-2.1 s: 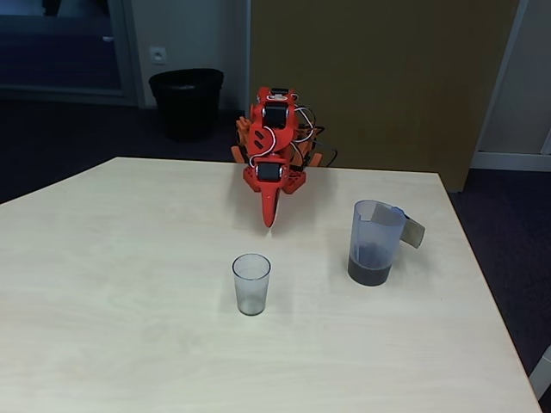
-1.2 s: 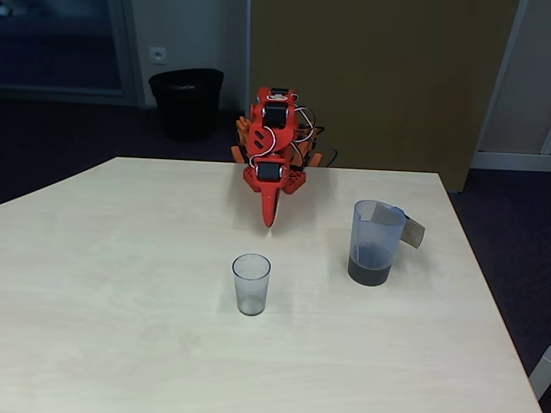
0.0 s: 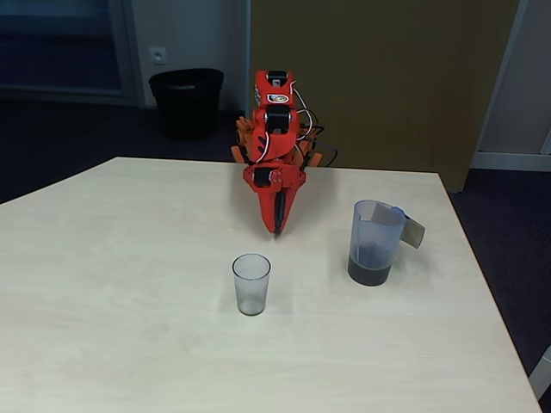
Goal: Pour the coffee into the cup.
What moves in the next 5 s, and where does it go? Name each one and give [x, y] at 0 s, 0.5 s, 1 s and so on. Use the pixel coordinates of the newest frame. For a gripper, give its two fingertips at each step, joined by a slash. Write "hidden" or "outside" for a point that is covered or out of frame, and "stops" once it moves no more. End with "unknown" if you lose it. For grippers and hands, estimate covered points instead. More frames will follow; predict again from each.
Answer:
gripper: [277, 235]/[277, 235] [309, 232]/[309, 232] [349, 211]/[349, 211] [357, 198]/[357, 198] [390, 191]/[380, 198] [398, 195]/[380, 208] [398, 210]/[383, 221] [407, 212]/[393, 223] [417, 215]/[404, 225] [419, 221]/[407, 230] [419, 230]/[410, 237]

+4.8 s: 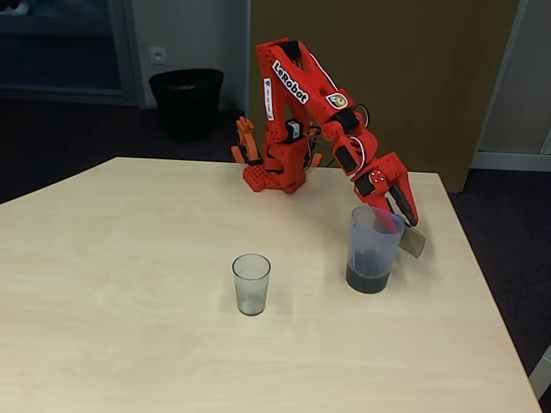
translucent blue pitcher with cardboard tab: [377, 248] [377, 252] [381, 258] [381, 262] [370, 260] [358, 258] [346, 256] [338, 252] [330, 248] [322, 244] [324, 251]
gripper: [418, 228]/[407, 235] [417, 236]/[409, 241] [415, 244]/[409, 248] [412, 248]/[411, 249] [408, 251]/[407, 251] [394, 251]/[394, 251] [385, 245]/[385, 245] [381, 238]/[380, 238] [378, 235]/[377, 235] [371, 232]/[371, 232] [378, 232]/[377, 233]

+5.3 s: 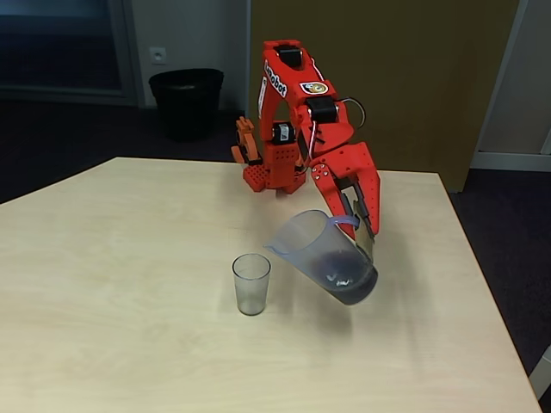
gripper: [375, 236]/[374, 236] [367, 238]/[366, 238] [364, 240]/[363, 241] [354, 228]/[353, 228] [348, 221]/[347, 221] [349, 214]/[349, 215] [345, 212]/[344, 213] [344, 211]/[343, 212] [339, 208]/[339, 209] stops

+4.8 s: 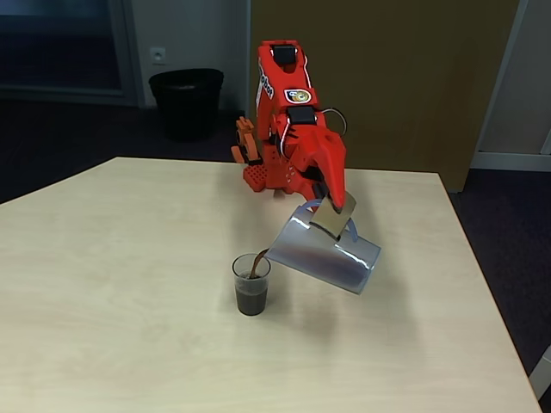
translucent blue pitcher with cardboard tab: [325, 246] [317, 255] [333, 255] [354, 254] [365, 262] [384, 275] [392, 278] [396, 279] [398, 279] [396, 279] [393, 282]
gripper: [339, 208]/[338, 209] [341, 221]/[340, 222] [353, 228]/[352, 229] [407, 233]/[406, 233] [412, 249]/[412, 249] [420, 265]/[419, 265] [435, 264]/[434, 265] [427, 267]/[420, 271] [420, 269]/[411, 274] stops

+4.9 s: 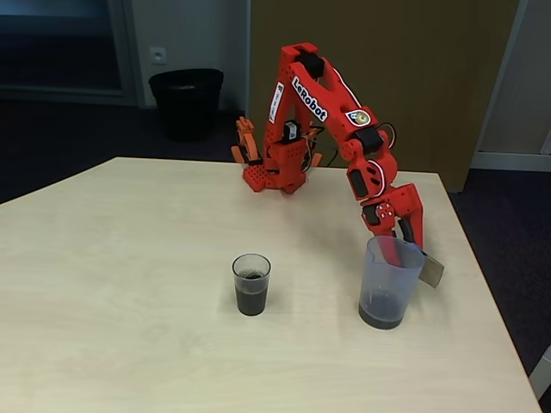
translucent blue pitcher with cardboard tab: [393, 281] [389, 286] [387, 288] stops
gripper: [421, 269]/[413, 272] [418, 270]/[408, 274] [416, 265]/[403, 270] [407, 250]/[396, 254] [381, 219]/[377, 220] [326, 231]/[326, 231] [271, 242]/[271, 242] [267, 234]/[267, 234] [269, 229]/[269, 229] stops

